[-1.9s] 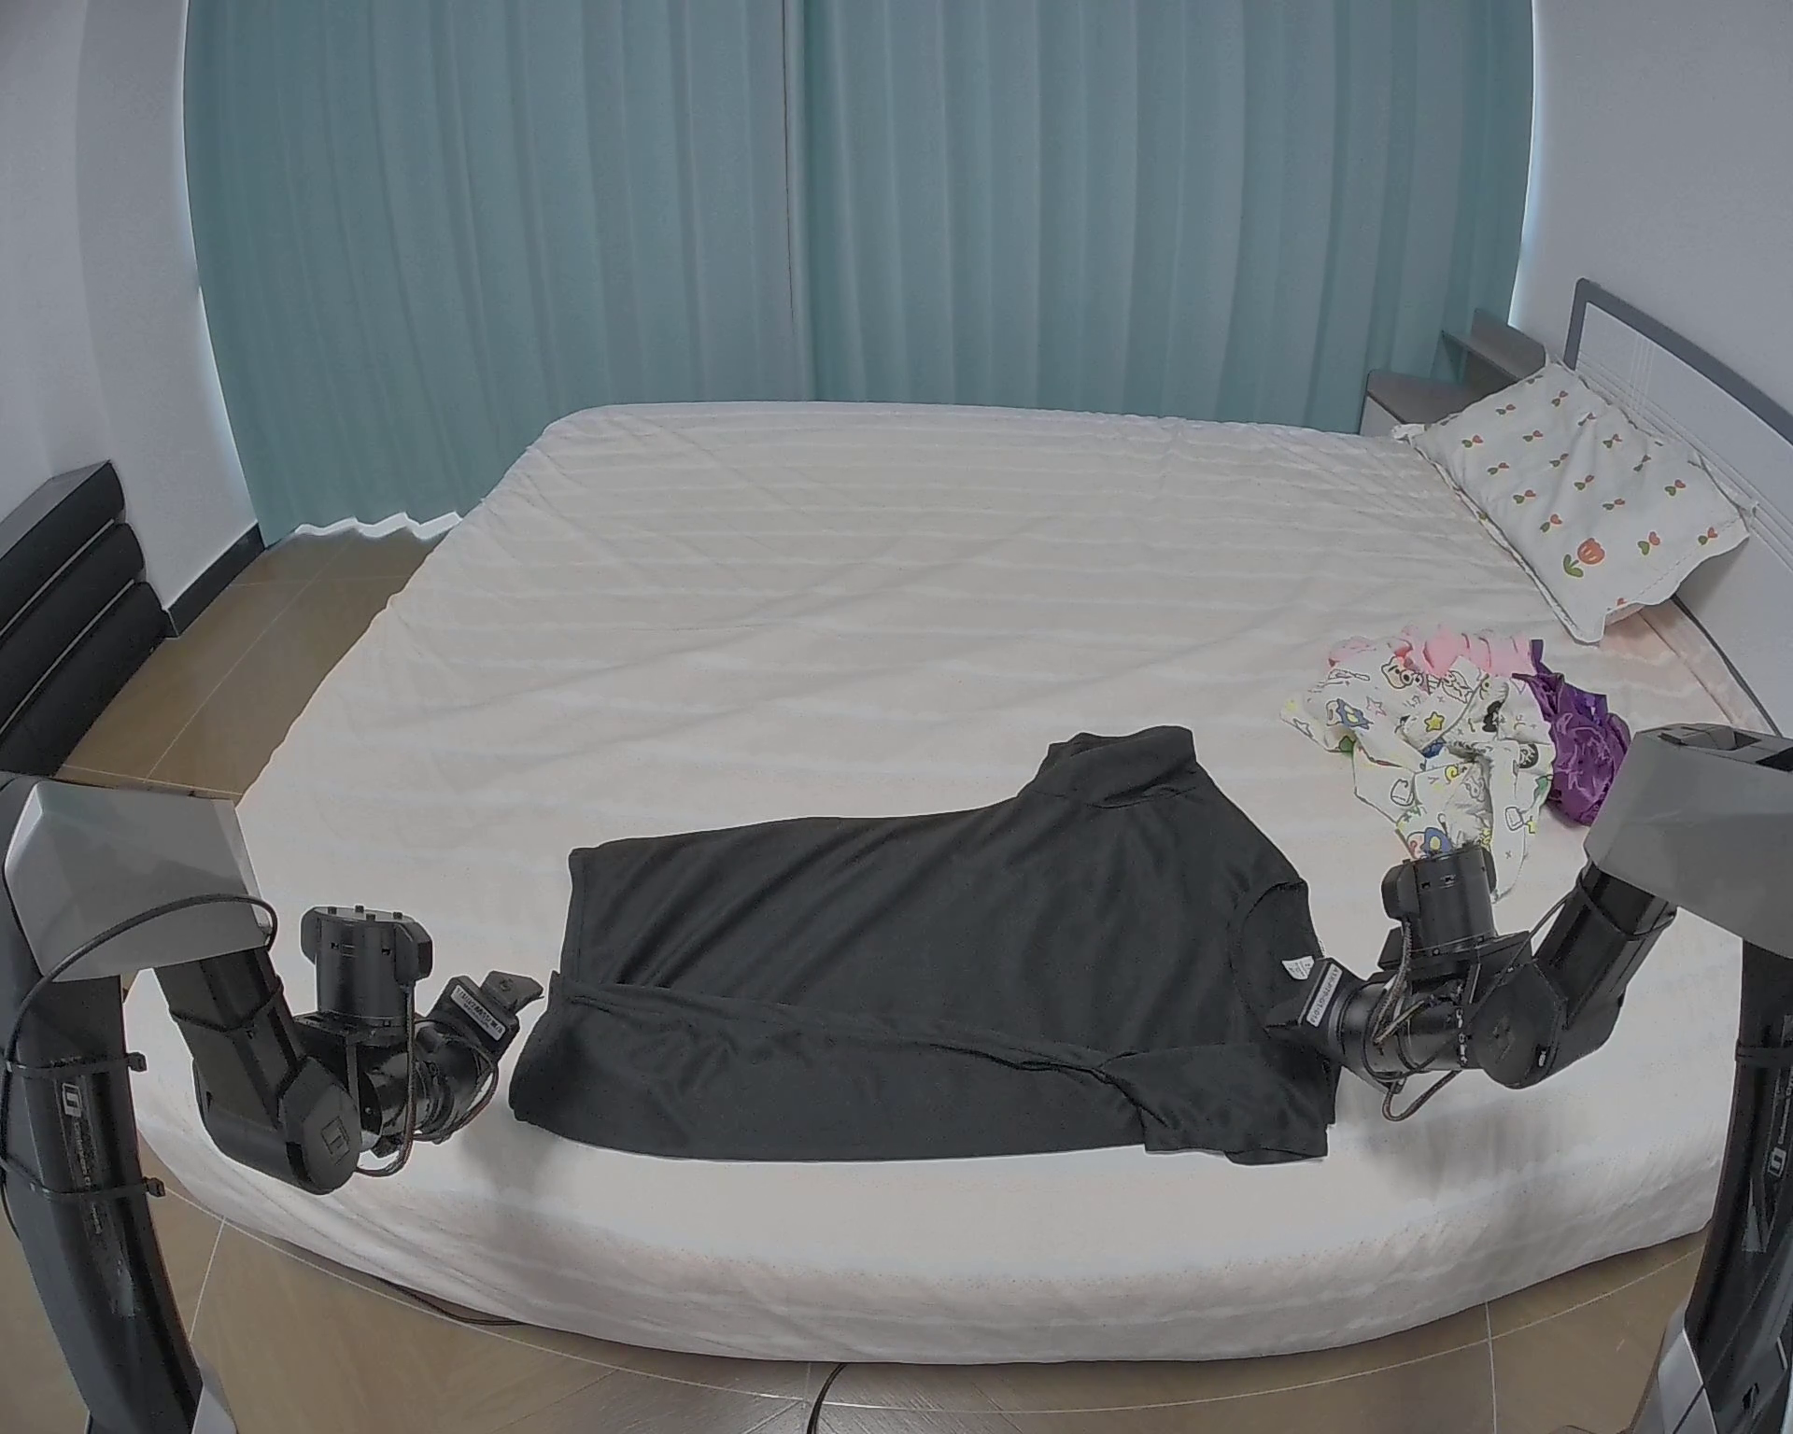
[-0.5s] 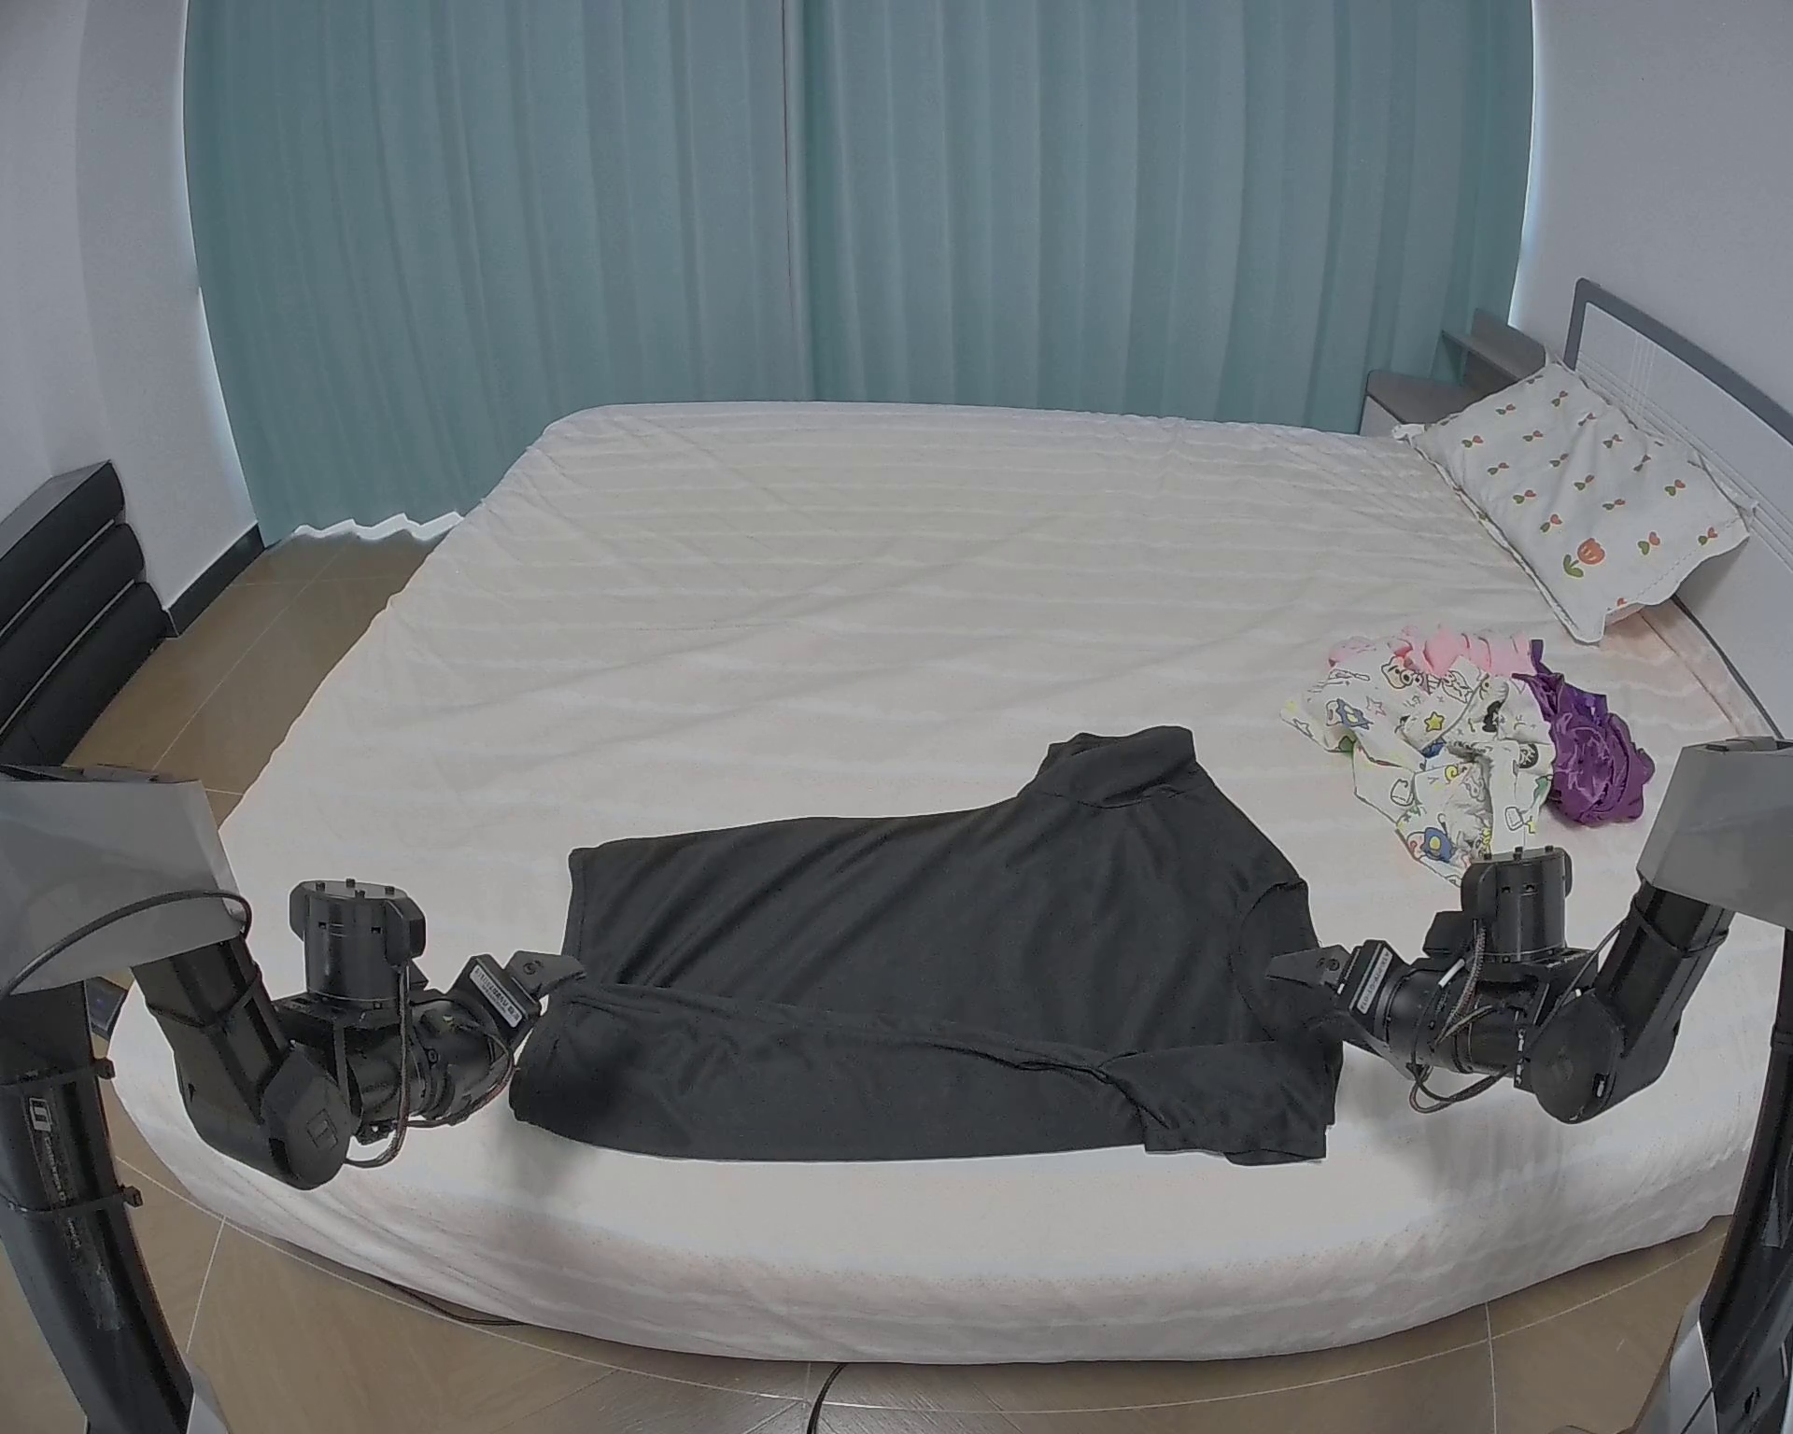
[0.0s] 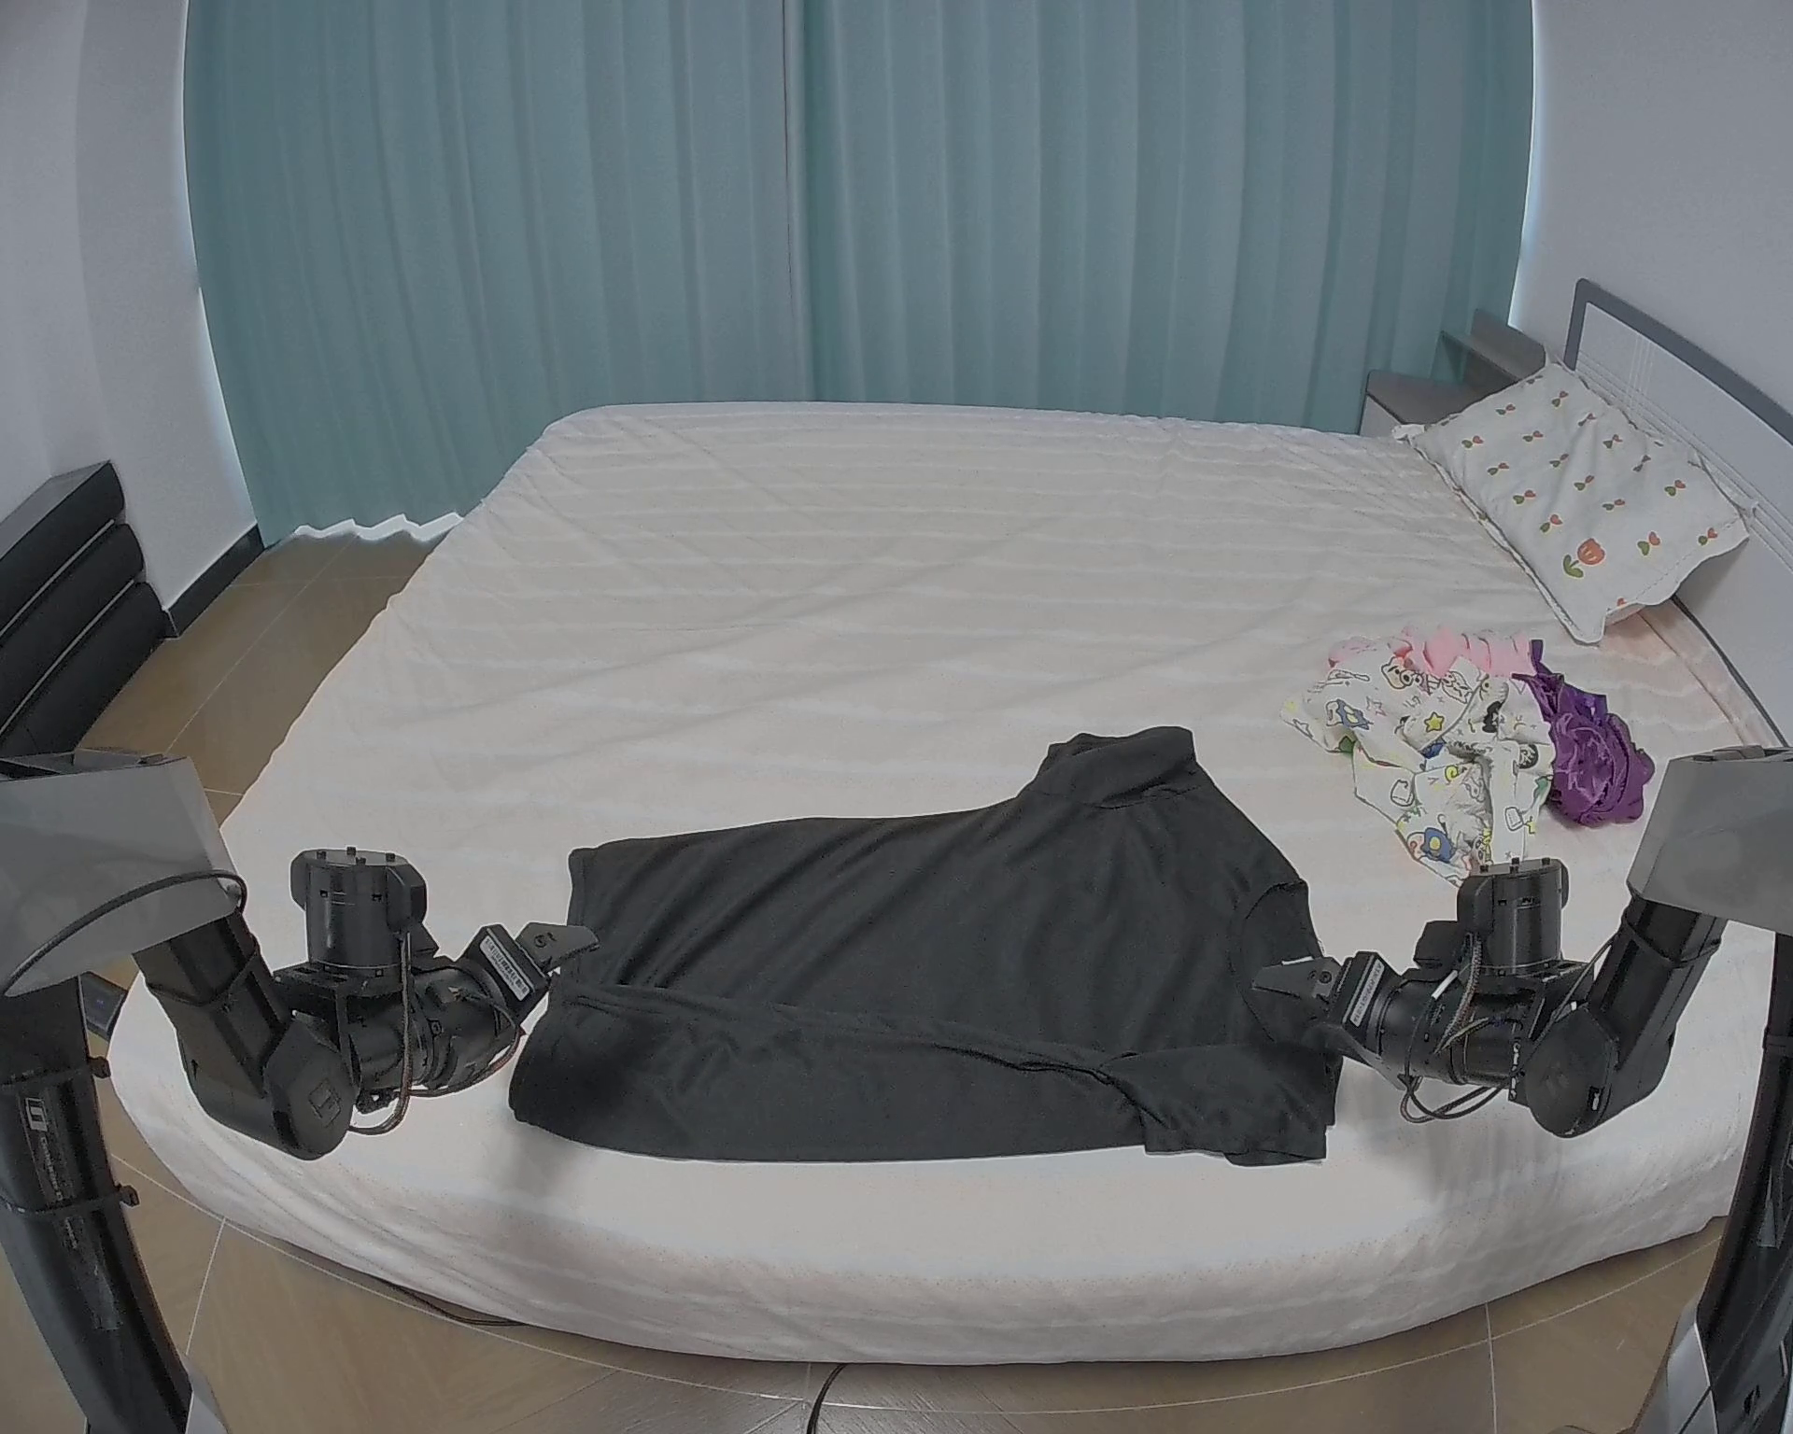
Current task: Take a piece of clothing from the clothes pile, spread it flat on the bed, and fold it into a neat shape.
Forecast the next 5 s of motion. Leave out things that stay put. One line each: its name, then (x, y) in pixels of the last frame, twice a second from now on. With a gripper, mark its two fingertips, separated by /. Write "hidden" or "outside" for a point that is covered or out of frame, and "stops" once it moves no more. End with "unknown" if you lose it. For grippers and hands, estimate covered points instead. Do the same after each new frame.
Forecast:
black T-shirt: (967, 980) (969, 1031) (972, 1036) (972, 1036) (972, 1036) (972, 1036) (970, 1031) stops
robot's left gripper: (517, 1024)/(587, 939) (517, 1026)/(592, 947) (518, 1060)/(614, 1015) (571, 1034)/(577, 1031) (557, 1035)/(563, 1032) (556, 1039)/(562, 1035) (554, 1042)/(560, 1038) (554, 1050)/(559, 1047) (550, 1047)/(556, 1044) (541, 1050)/(554, 1043) (483, 1066)/(574, 1011)
robot's right gripper: (1262, 977)/(1330, 1037) (1262, 994)/(1334, 1048) (1262, 1004)/(1335, 1054) (1269, 1017)/(1346, 1056) (1257, 1059)/(1337, 1090) (1266, 1104)/(1302, 1114) (1315, 1064)/(1320, 1066) (1328, 1003)/(1332, 1005) (1306, 1004)/(1311, 1006) (1255, 989)/(1323, 1019) (1257, 982)/(1328, 1022)

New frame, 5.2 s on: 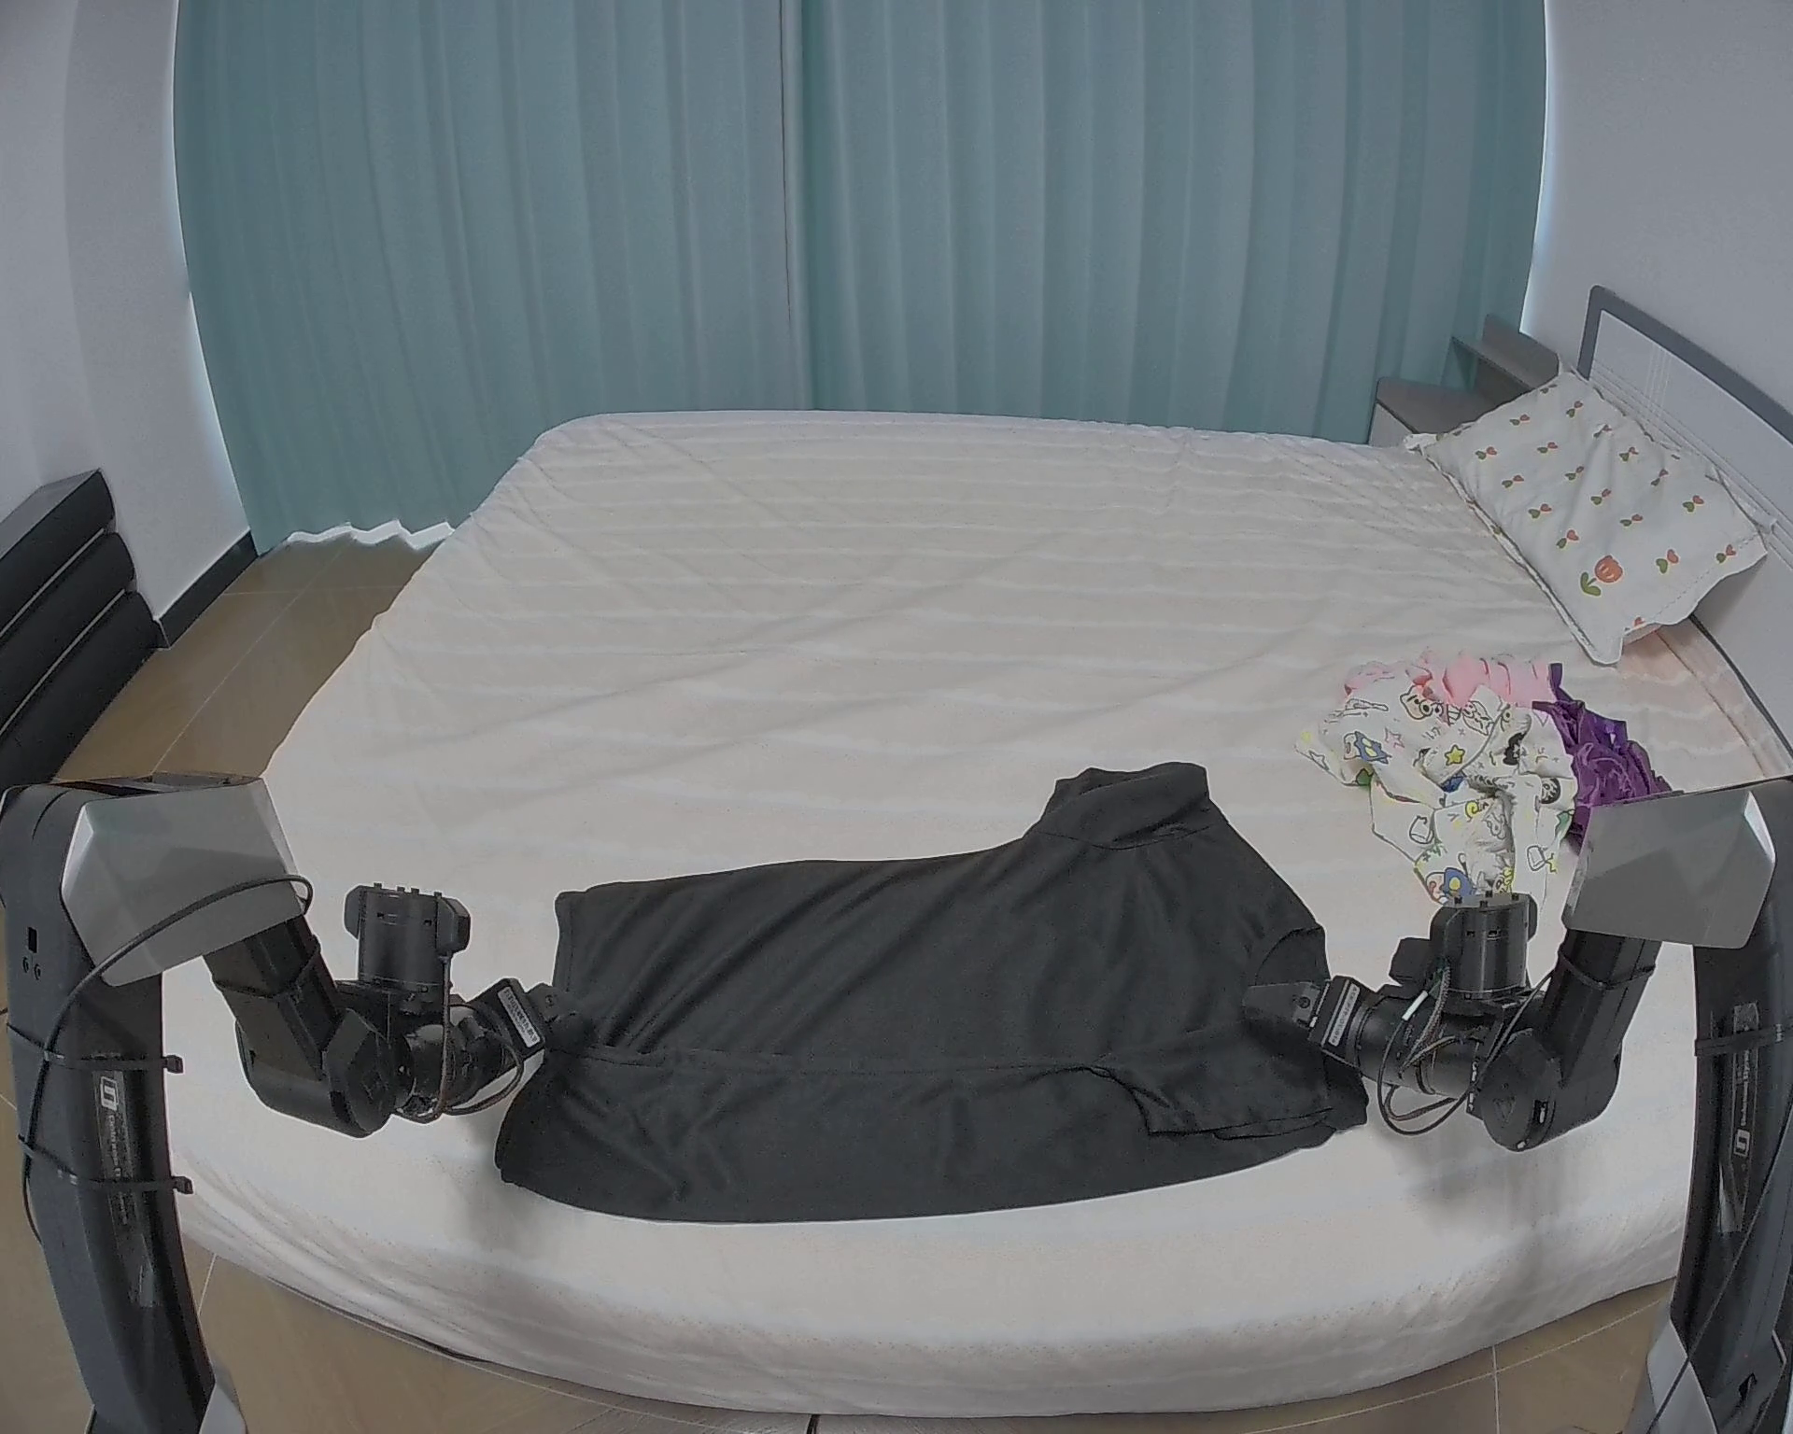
robot's left gripper: (479, 1065)/(568, 1006) (476, 1063)/(564, 1002) (482, 1089)/(578, 1047) (492, 1131)/(584, 1110) (510, 1180)/(516, 1180) (456, 1168)/(562, 1155) (490, 1078)/(587, 1039) (536, 1071)/(560, 1061) stops
robot's right gripper: (1251, 993)/(1322, 1033) (1295, 1014)/(1299, 1017) (1285, 993)/(1330, 1019) (1278, 987)/(1349, 1029) (1279, 984)/(1351, 1026) (1279, 982)/(1351, 1025) (1277, 979)/(1348, 1022) (1272, 985)/(1344, 1026) (1243, 998)/(1318, 1029) (1284, 1005)/(1289, 1007) (1285, 987)/(1291, 989)

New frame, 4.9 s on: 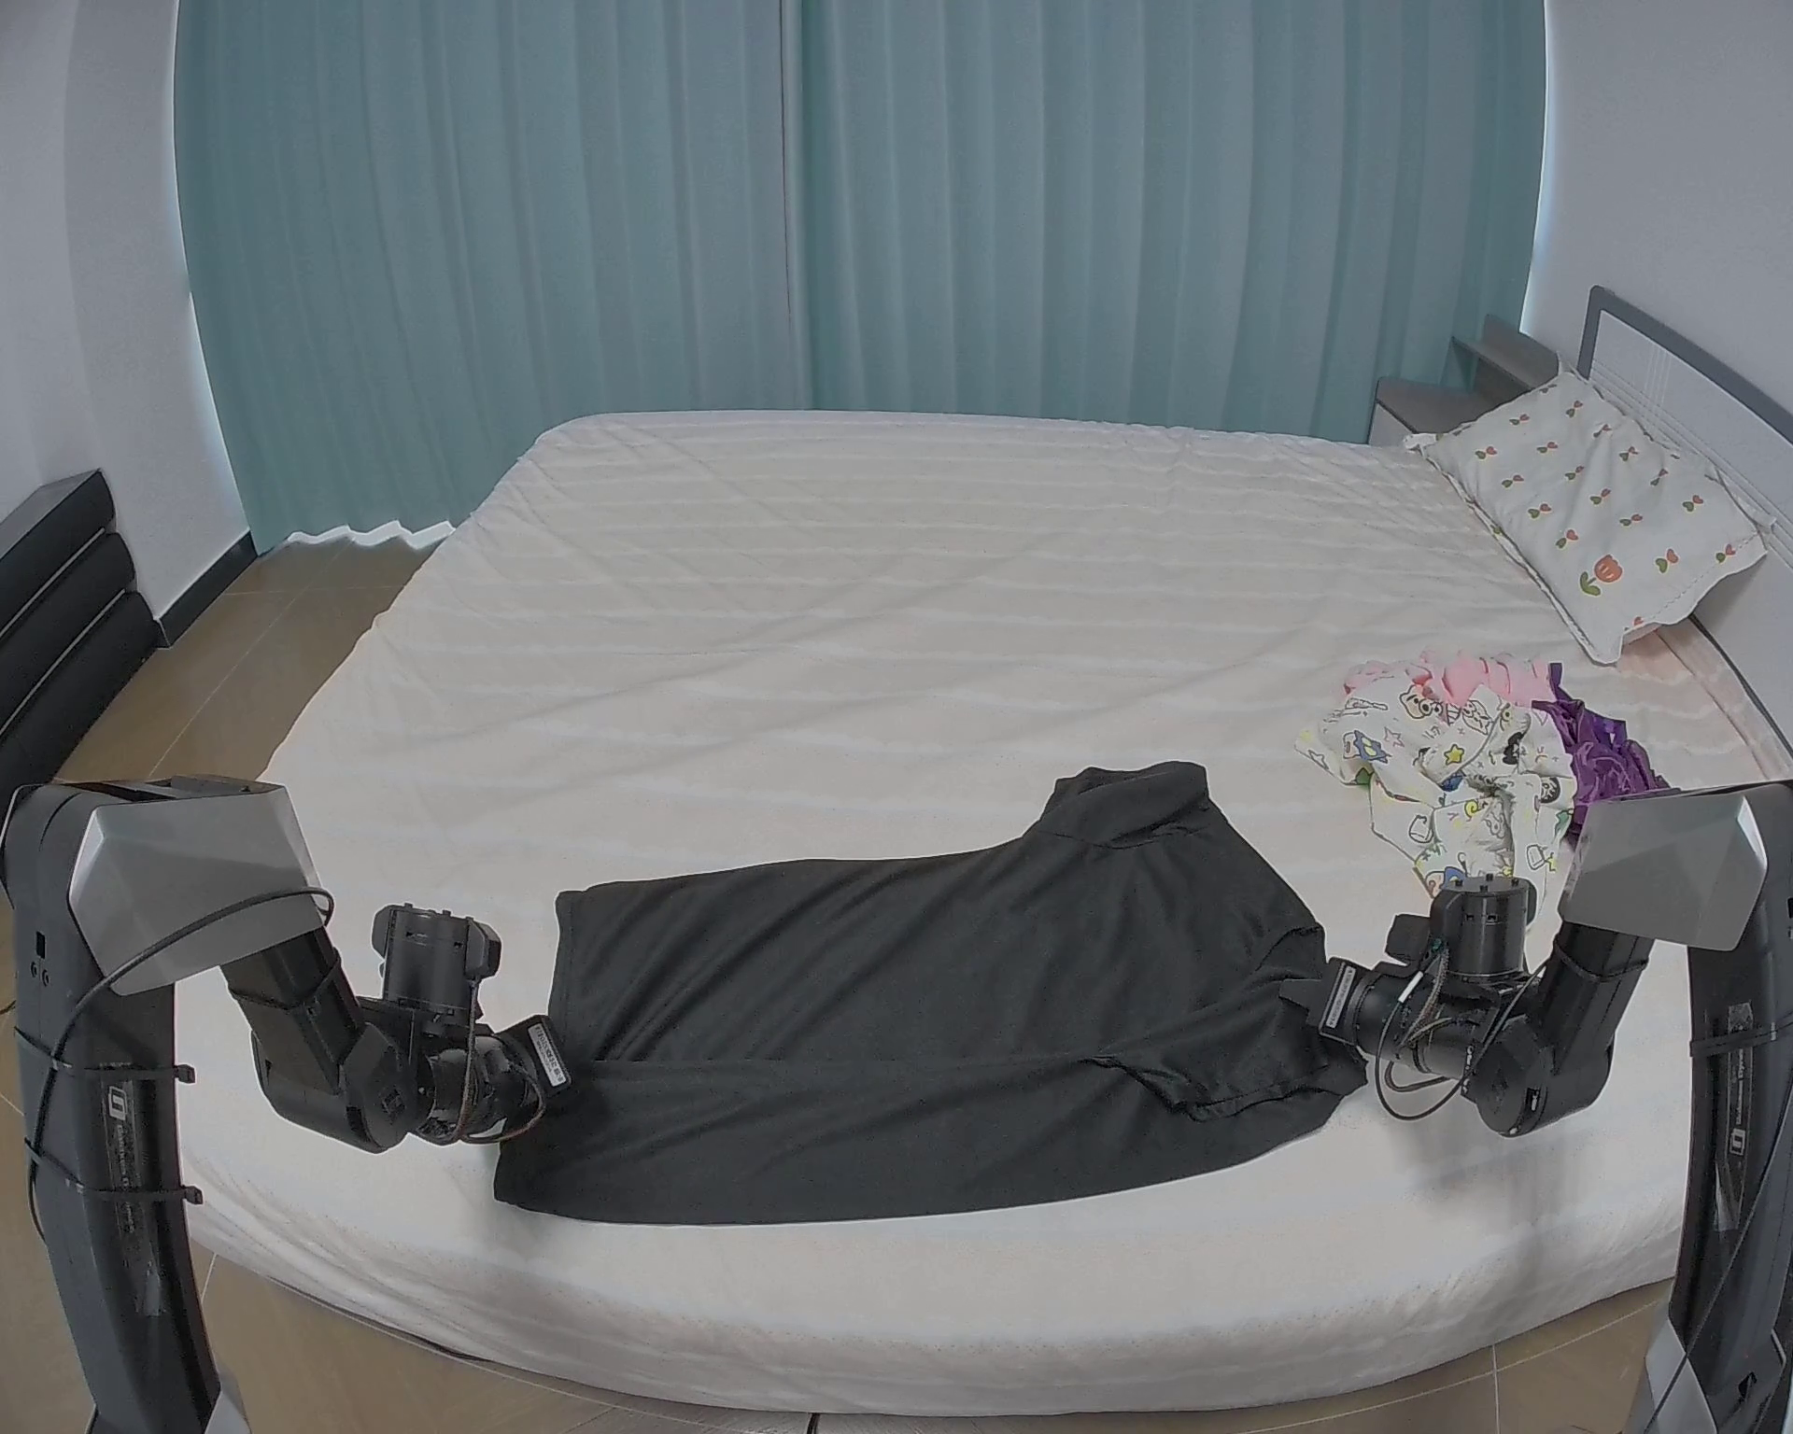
black T-shirt: (958, 1019) (958, 1019) (959, 1055) (961, 1091) (942, 1097) (917, 1096) (908, 1095) stops
robot's left gripper: (544, 1074)/(550, 1071) (500, 1096)/(598, 1050) (482, 1071)/(570, 1001) (473, 1101)/(555, 1022) (475, 1100)/(555, 1019) (463, 1071)/(544, 989) (464, 998)/(546, 921) (483, 963)/(566, 900) (497, 964)/(550, 926) (503, 927)/(507, 923) (490, 919)/(494, 914)
robot's right gripper: (1287, 985)/(1291, 986) (1255, 962)/(1327, 997) (1315, 913)/(1382, 972) (1310, 907)/(1376, 974) (1305, 905)/(1373, 971) (1300, 907)/(1368, 972) (1290, 909)/(1360, 972) (1281, 918)/(1355, 976) (1262, 909)/(1337, 961) (1171, 882)/(1259, 900) (1131, 870)/(1221, 872)

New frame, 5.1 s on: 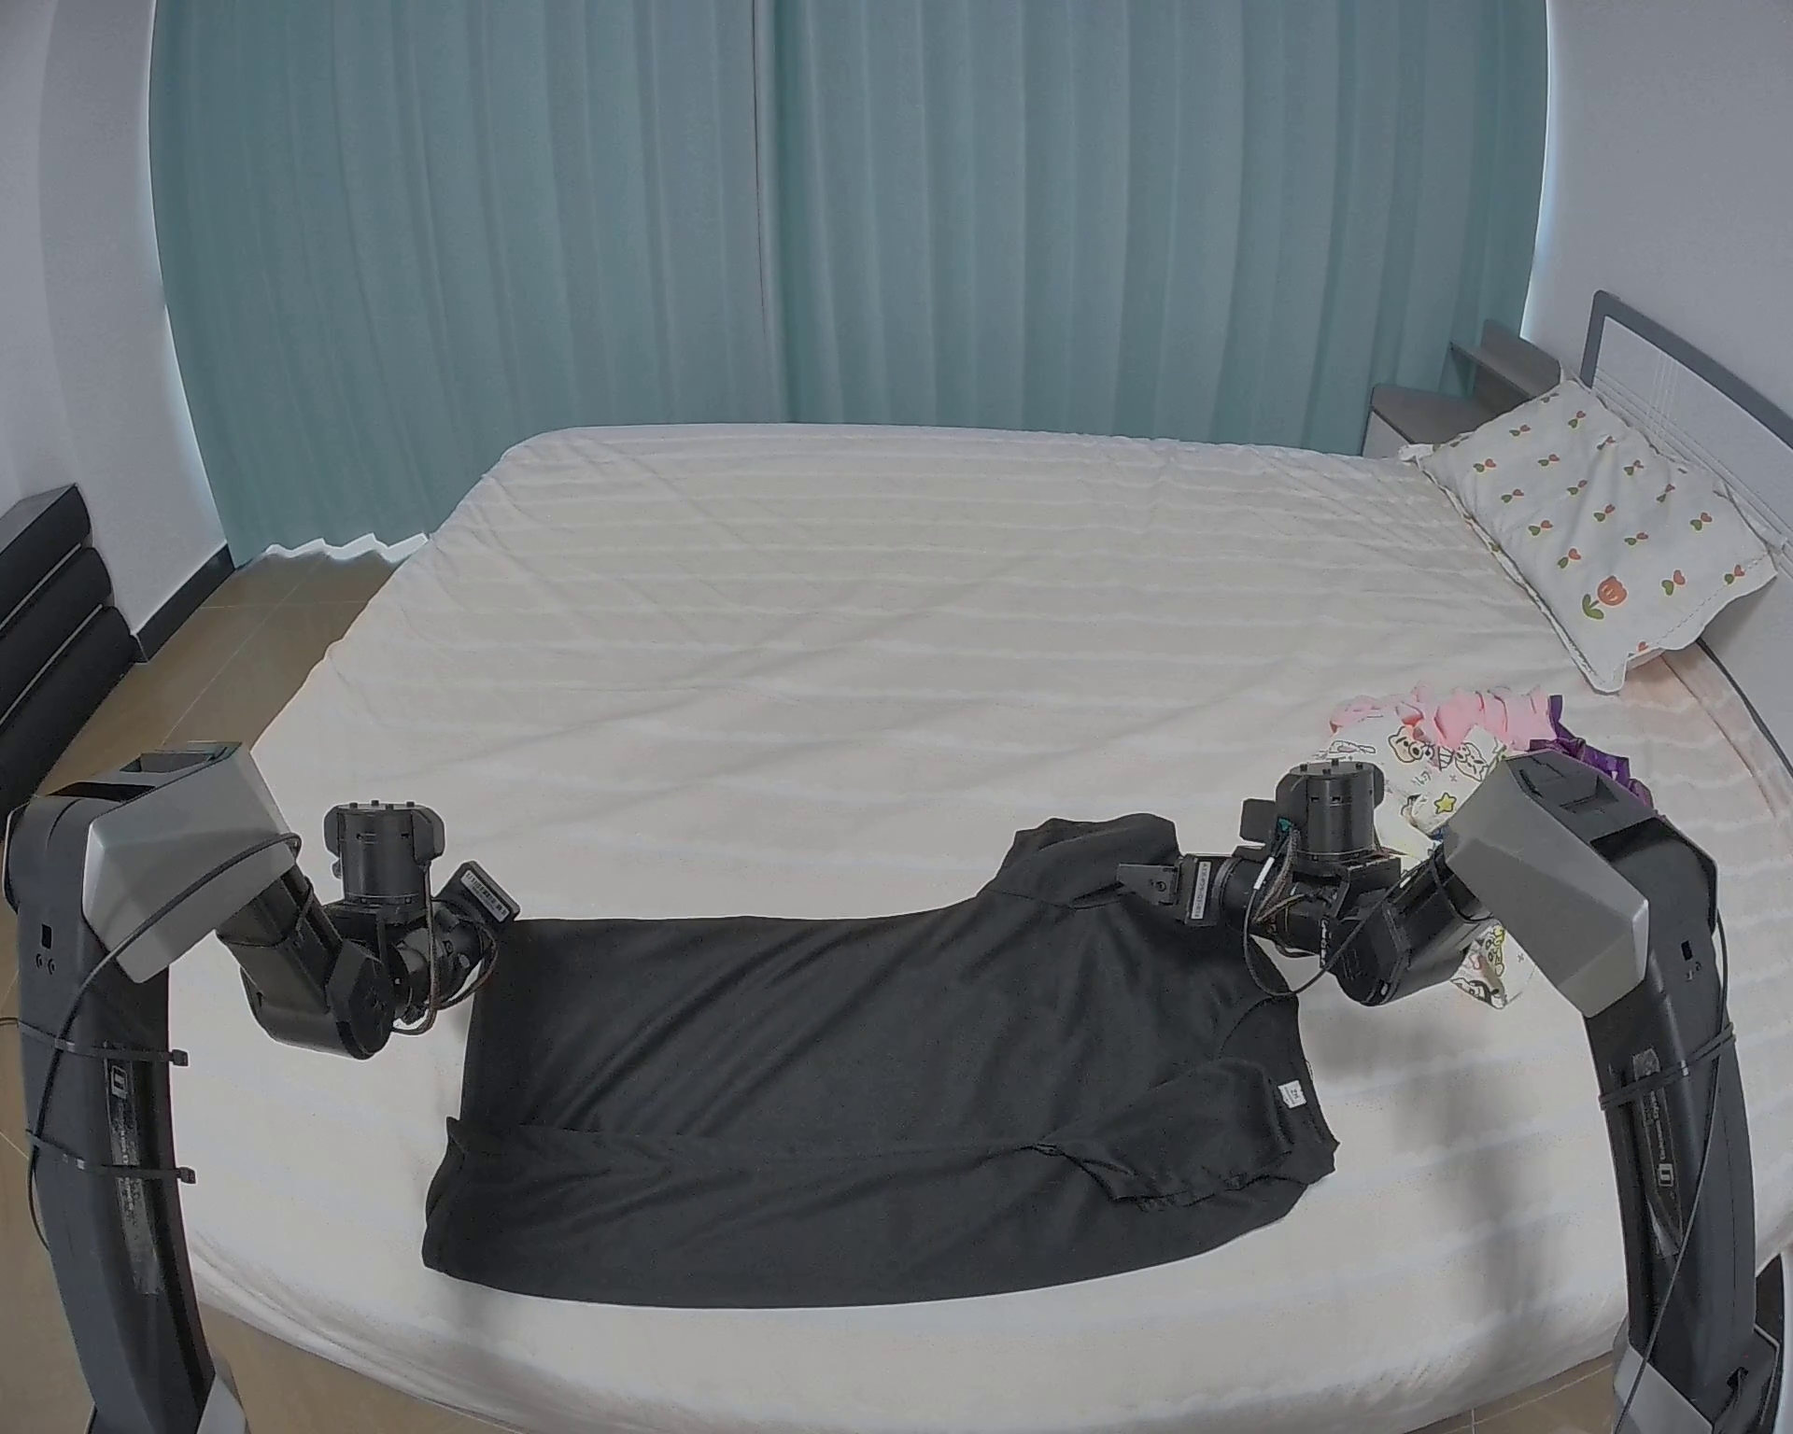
black T-shirt: (899, 1090) (902, 1092) (899, 1090) (894, 1075) (891, 1067) (891, 1075) (889, 1104) (888, 1127) stops
robot's left gripper: (489, 919)/(494, 915) (495, 931)/(499, 926) (493, 923)/(497, 918) (464, 879)/(468, 874) (447, 881)/(450, 876) (445, 889)/(449, 884) (448, 935)/(452, 931) (442, 1024)/(446, 1021) (415, 1112)/(491, 1068) (385, 1078)/(453, 1004) (403, 1040)/(455, 948)
robot's right gripper: (1128, 868)/(1217, 870) (1131, 875)/(1203, 879) (1179, 869)/(1185, 870) (1204, 847)/(1209, 849) (1224, 814)/(1229, 815) (1232, 838)/(1237, 840) (1248, 887)/(1252, 889) (1252, 996)/(1257, 996) (1231, 1053)/(1273, 1051) (1231, 965)/(1307, 979) (1168, 981)/(1247, 999)

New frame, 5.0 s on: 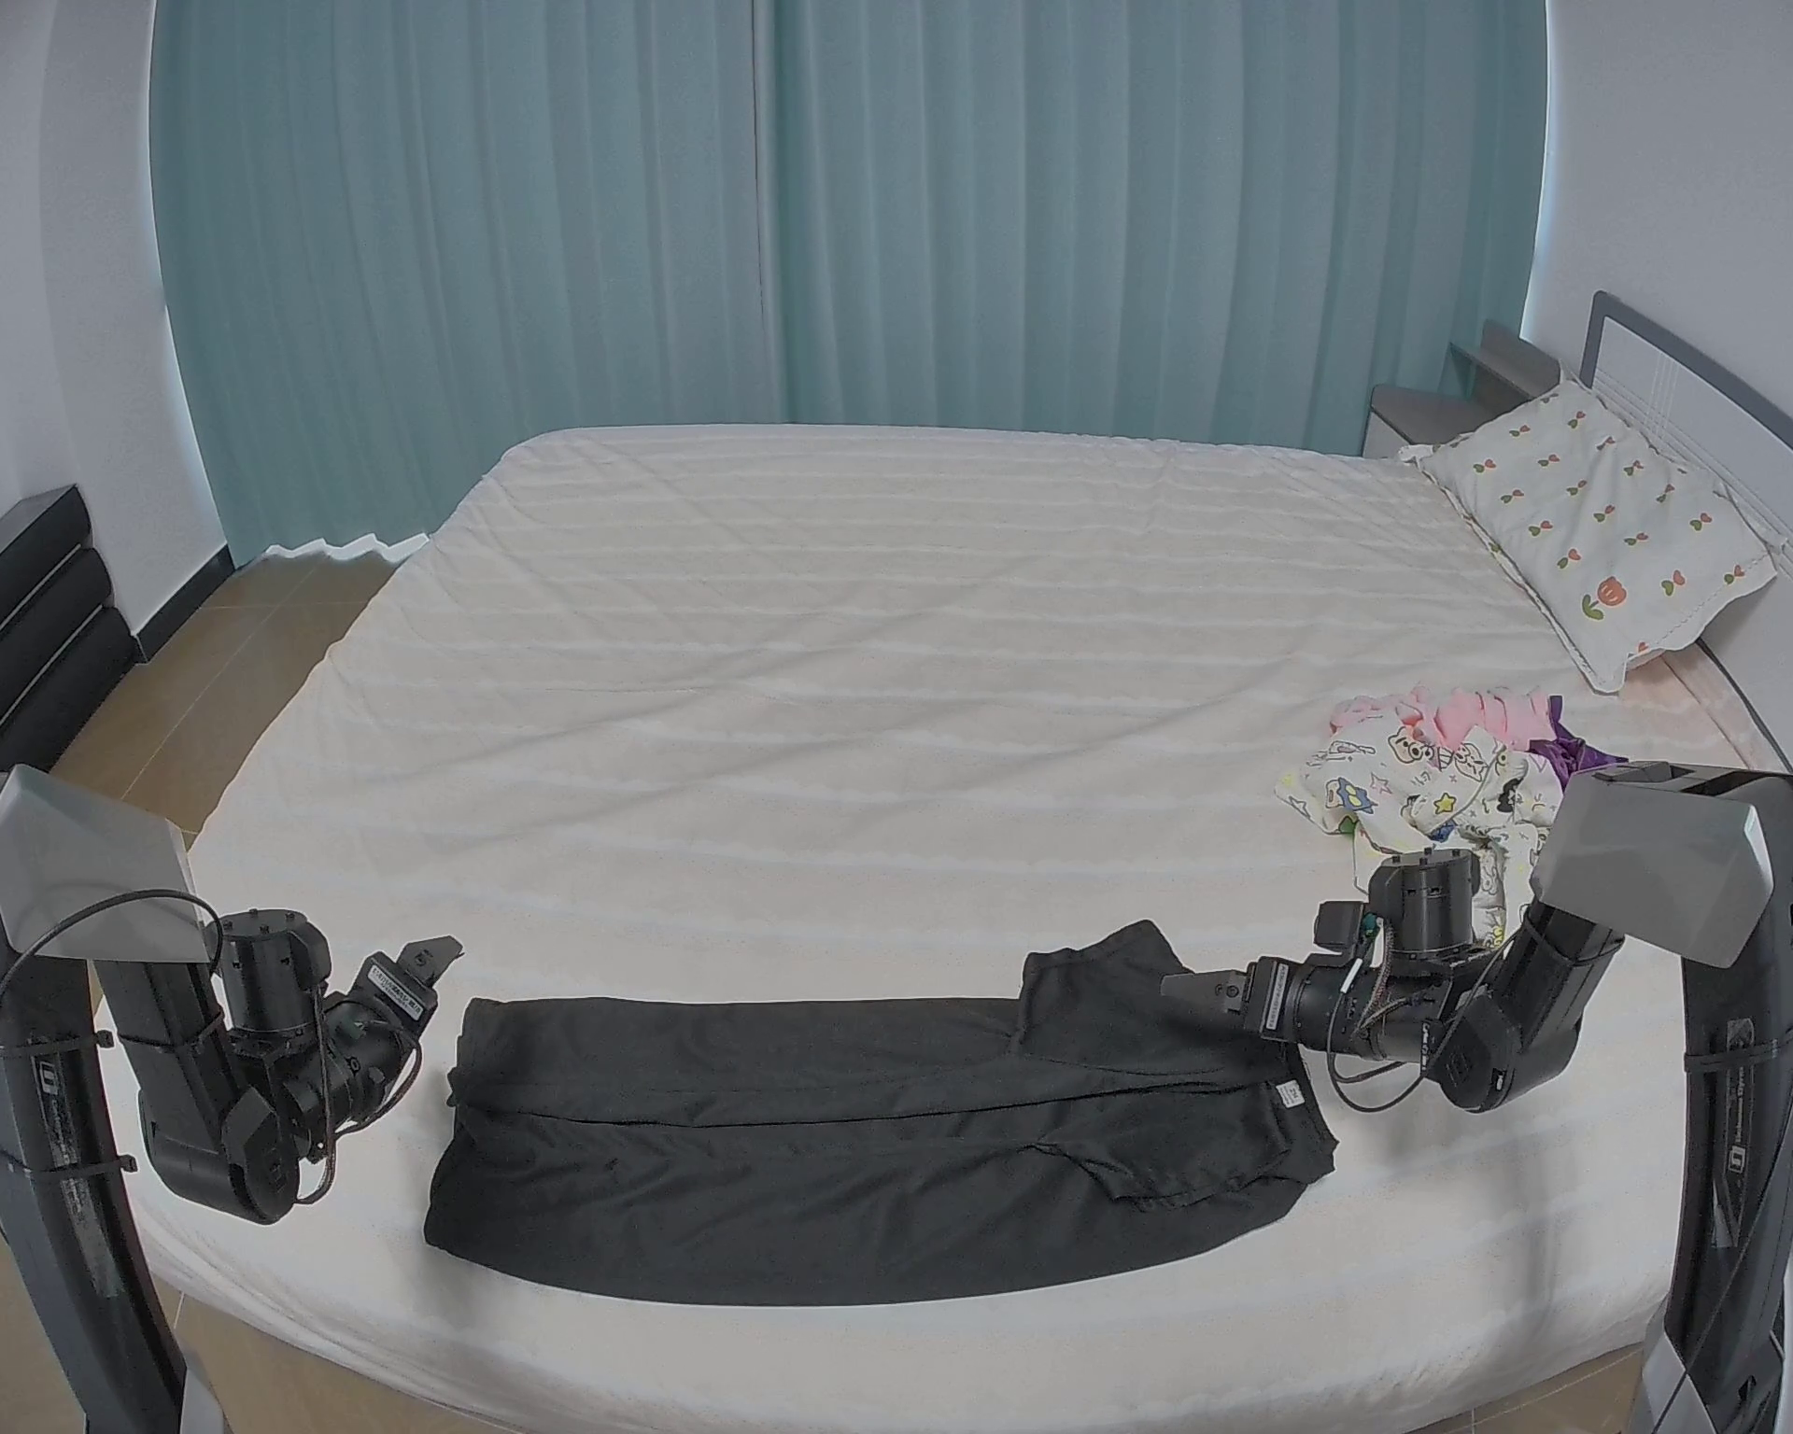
black T-shirt: (885, 1134) (885, 1137) (884, 1139) (883, 1142) (882, 1120) (880, 1083) (880, 1075) (880, 1075) (880, 1077) stops
robot's left gripper: (403, 1040)/(455, 948) (408, 1052)/(461, 960) (413, 1066)/(467, 976) (427, 1084)/(484, 996) (434, 1115)/(493, 1028) (429, 1154)/(505, 1082) (424, 1180)/(499, 1131) (461, 1168)/(466, 1165) (457, 1172)/(462, 1168) (443, 1195)/(449, 1192) (431, 1204)/(437, 1201)
robot's right gripper: (1168, 981)/(1247, 999) (1213, 1027)/(1218, 1028) (1236, 1067)/(1240, 1067) (1213, 1073)/(1283, 1082) (1260, 1008)/(1326, 1068) (1260, 1028)/(1321, 1096) (1259, 1050)/(1322, 1117) (1236, 1067)/(1308, 1127) (1269, 1108)/(1274, 1112) (1279, 1143)/(1284, 1146) (1279, 1174)/(1285, 1177)

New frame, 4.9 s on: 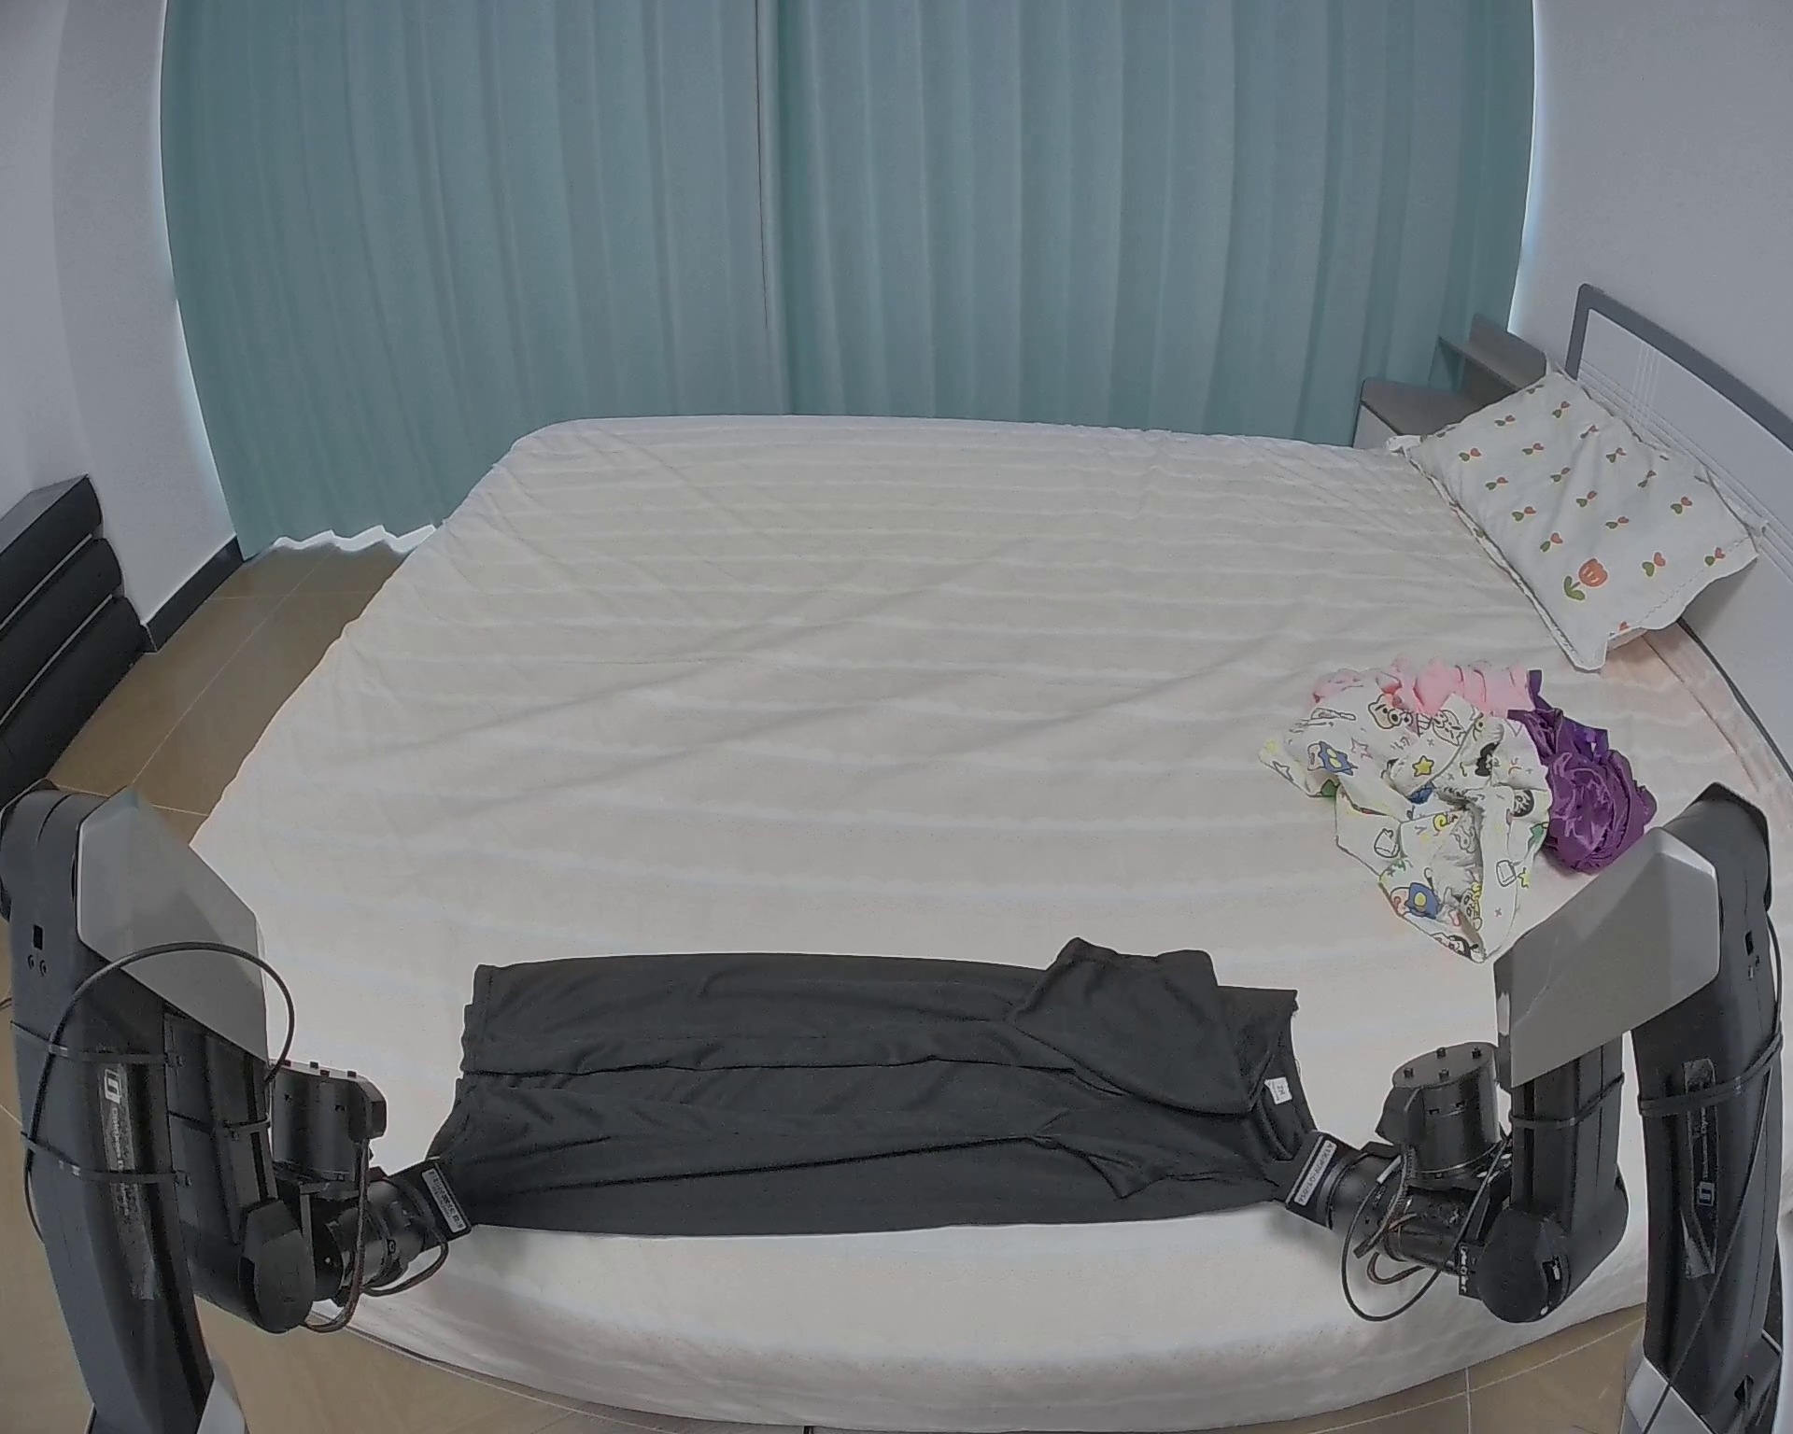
robot's left gripper: (433, 1204)/(439, 1201) (412, 1214)/(465, 1192) (371, 1117)/(460, 1062) (410, 983)/(491, 917) (459, 991)/(537, 930) (494, 966)/(498, 962) (487, 968)/(491, 964) (487, 972)/(490, 968) (486, 969)/(489, 965) (482, 973)/(494, 959) (439, 992)/(496, 903)
robot's right gripper: (1278, 1170)/(1283, 1173) (1261, 1168)/(1307, 1191) (1274, 1108)/(1357, 1156) (1296, 1078)/(1373, 1131) (1298, 1075)/(1374, 1129) (1276, 1002)/(1350, 1058) (1197, 956)/(1279, 1009) (1159, 989)/(1246, 1031) (1218, 992)/(1222, 994) (1213, 1003)/(1227, 1008) (1209, 959)/(1291, 1010)

